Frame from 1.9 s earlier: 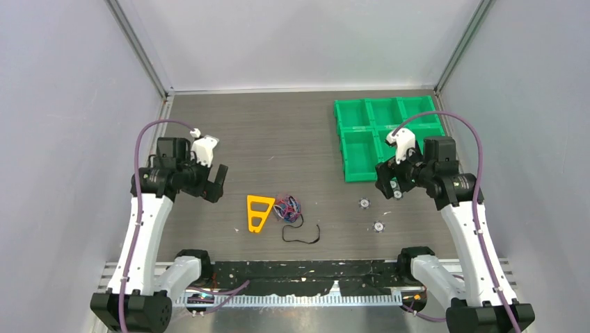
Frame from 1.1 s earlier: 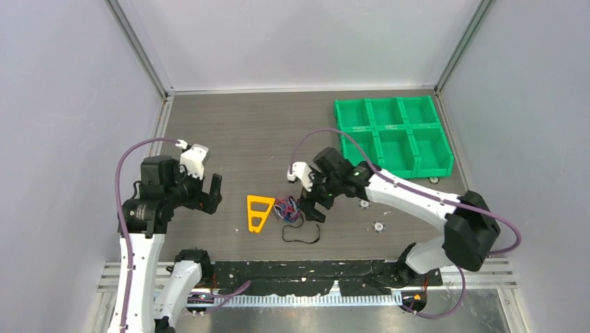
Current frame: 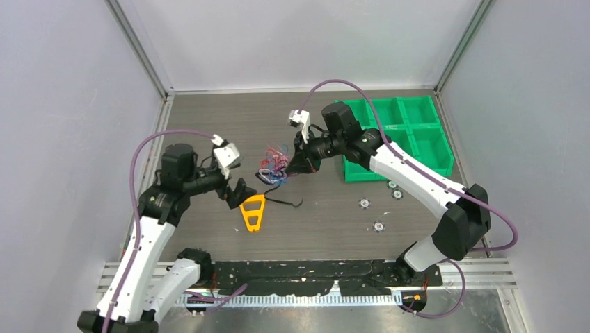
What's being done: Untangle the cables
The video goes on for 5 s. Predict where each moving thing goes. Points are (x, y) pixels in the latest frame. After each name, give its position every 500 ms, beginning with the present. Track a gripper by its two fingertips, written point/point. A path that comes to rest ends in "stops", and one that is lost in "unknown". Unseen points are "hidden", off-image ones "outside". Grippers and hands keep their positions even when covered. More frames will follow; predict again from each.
black cable: (276, 190) (283, 196) (285, 203) (286, 202) (276, 161) (269, 144) (268, 150) (287, 150) (311, 130) (328, 119) (323, 120)
blue cable: (276, 167) (286, 176) (288, 186) (286, 186) (268, 146) (254, 126) (239, 128) (249, 142) (277, 158) (308, 148) (318, 155)
red cable: (274, 162) (283, 169) (285, 181) (282, 182) (263, 141) (249, 122) (230, 121) (230, 140) (240, 152) (254, 152) (273, 165)
thin pink cable: (274, 164) (283, 171) (285, 183) (281, 184) (260, 139) (245, 120) (225, 118) (221, 138) (223, 152) (224, 162) (244, 160)
white and blue cable bundle: (273, 170) (283, 179) (285, 189) (283, 188) (264, 141) (249, 119) (233, 123) (234, 141) (228, 157) (221, 169) (218, 174)
robot's left gripper: (242, 165)/(257, 190) (265, 154)/(277, 182) (285, 163)/(290, 178) (290, 175)/(290, 176) (258, 120)/(258, 120) (245, 117)/(245, 117) (221, 116)/(221, 115) (214, 140)/(214, 139) (208, 156)/(208, 155) (202, 165)/(203, 164) (203, 162)/(218, 152)
robot's right gripper: (288, 170)/(288, 169) (296, 178)/(296, 176) (293, 186)/(293, 185) (296, 180)/(294, 169) (295, 172)/(304, 149) (257, 165)/(268, 145) (264, 148)/(265, 148) (294, 129)/(295, 129) (323, 99)/(324, 98) (342, 70)/(343, 69) (329, 80)/(329, 79)

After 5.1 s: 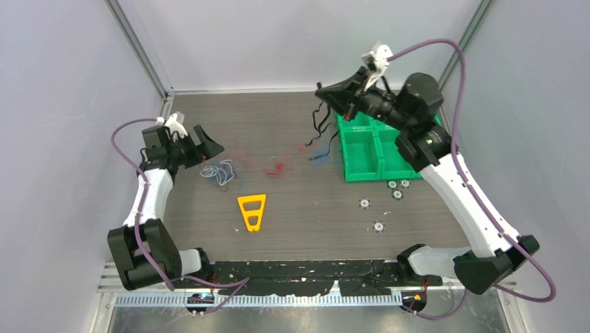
black cable: (323, 121) (292, 144) (287, 147) (297, 104) (315, 101) (376, 89) (419, 83) (426, 95) (424, 105) (421, 109) (420, 113)
blue cable: (320, 156) (287, 167) (289, 185) (283, 211) stops
red cable: (276, 167) (290, 169) (294, 178) (280, 177) stops
thin pink cable: (247, 160) (280, 163) (281, 173) (277, 164) stops
robot's left gripper: (205, 155)/(223, 148) (258, 138)/(271, 158) (280, 149)/(286, 156) (258, 167)/(270, 178) (253, 160)/(270, 179) (254, 142)/(272, 162) stops
robot's right gripper: (317, 92)/(317, 91) (292, 115)/(293, 114) (280, 104)/(280, 103) (298, 60)/(298, 59) (319, 55)/(320, 54) (379, 42)/(379, 41) (437, 33)/(437, 32) (434, 54)/(435, 53) (430, 79)/(431, 79) (418, 94)/(418, 94) (411, 107)/(419, 104)

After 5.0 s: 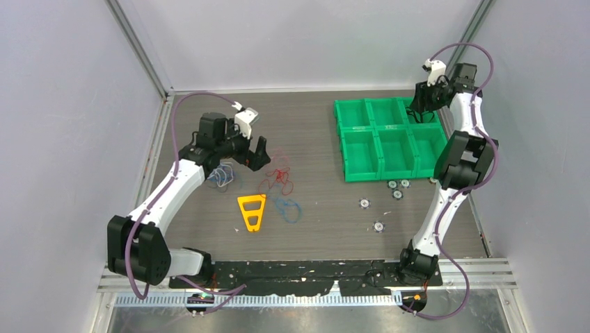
blue cable: (286, 208) (286, 208) (286, 208) (286, 210) (275, 175) (333, 123) (383, 82) (383, 101) (385, 114) (385, 116) hidden
robot's left gripper: (251, 145)/(270, 159) (237, 152)/(256, 157) (218, 164)/(237, 163) (215, 168)/(236, 167) (216, 167)/(236, 166) (228, 160)/(245, 163) (228, 154)/(246, 157) (222, 150)/(242, 152) stops
robot's right gripper: (410, 108)/(420, 104) (376, 103)/(394, 92) (288, 203)/(295, 186) (280, 213)/(281, 211) (274, 176)/(275, 175) (308, 117)/(308, 116) (387, 86)/(387, 86) (384, 101)/(385, 100) (385, 119)/(386, 119) (380, 120)/(391, 112) (362, 106)/(379, 94)

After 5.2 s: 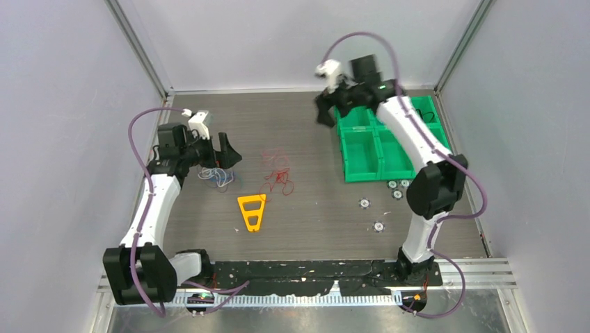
red cable: (277, 178) (277, 178) (282, 180) (287, 145) (280, 130) (267, 117) (279, 99) (290, 81) (317, 65) (346, 71) (357, 110)
thin pink cable: (276, 163) (276, 163) (279, 175) (293, 163) (282, 162) (284, 164) (284, 158) (285, 153) (274, 164) (263, 166) (261, 168)
robot's left gripper: (219, 153)/(241, 156) (213, 160)/(235, 160) (213, 162)/(235, 161) (215, 159)/(236, 159) (241, 148)/(258, 159) (266, 134)/(280, 155) (275, 128)/(282, 137) (267, 136)/(268, 136) (257, 152)/(257, 152) stops
robot's right gripper: (319, 122)/(333, 104) (275, 187)/(281, 167) (281, 185)/(281, 184) (292, 138)/(293, 138) (288, 130)/(288, 130) (275, 116)/(275, 115) (275, 114)/(275, 113) (286, 97)/(286, 96) (324, 57)/(325, 57) (357, 72)/(357, 71) (359, 106)/(360, 105)

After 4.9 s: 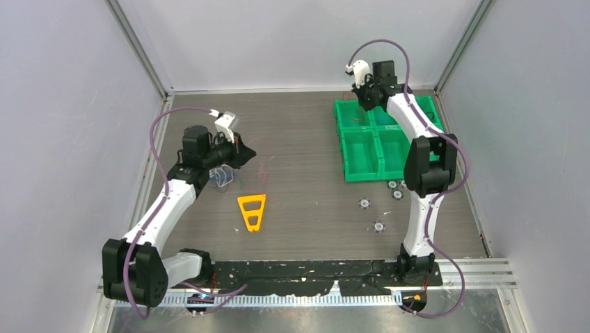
red cable: (355, 107) (356, 114) (354, 118) hidden (354, 119) hidden hidden hidden hidden hidden (354, 119)
thin pink cable: (262, 168) (262, 166) (263, 165) (264, 158) (254, 130) (258, 125) (276, 144) (280, 151) (280, 153) (281, 158) (284, 164)
robot's left gripper: (255, 152)/(255, 152) (253, 154)/(254, 154) (257, 152)/(257, 152) (259, 138)/(260, 139) (254, 117)/(254, 117) (228, 82)/(228, 82) (261, 124)/(262, 125) (277, 136)/(277, 136) (283, 141)/(284, 141) (284, 136)/(284, 136) (285, 135)/(285, 136)
robot's right gripper: (360, 104)/(360, 103) (348, 120)/(350, 119) (344, 118)/(361, 105) (278, 162)/(284, 140) (256, 160)/(258, 156) (290, 172)/(290, 172) (284, 138)/(284, 137) (281, 158)/(284, 146) (283, 153)/(285, 143) (290, 165)/(298, 136) (287, 161)/(296, 133)

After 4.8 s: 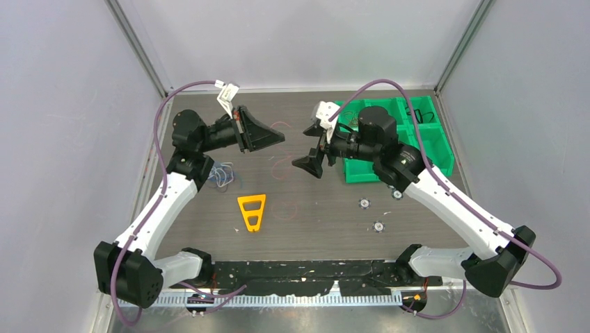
thin pink cable: (282, 164) (286, 165) (301, 145) (355, 97) (415, 105) (453, 108) (467, 99) (458, 114) (445, 133) (433, 152) (430, 154)
robot's left gripper: (284, 135)/(284, 135) (285, 134)/(285, 134) (271, 135)/(278, 140) (267, 142)/(278, 156) (268, 137)/(280, 150) (268, 139)/(280, 152) (268, 139)/(281, 151) (267, 142)/(280, 153) (259, 146)/(273, 155) (256, 149)/(271, 158) (213, 151)/(234, 156)
robot's right gripper: (293, 161)/(304, 133) (285, 151)/(285, 148) (304, 129)/(304, 129) (365, 74)/(366, 74) (462, 43)/(462, 43) (471, 62)/(472, 62) (481, 66)/(481, 66) (451, 110)/(452, 110) (427, 128)/(428, 128) (426, 155)/(428, 155) (425, 138)/(448, 133)

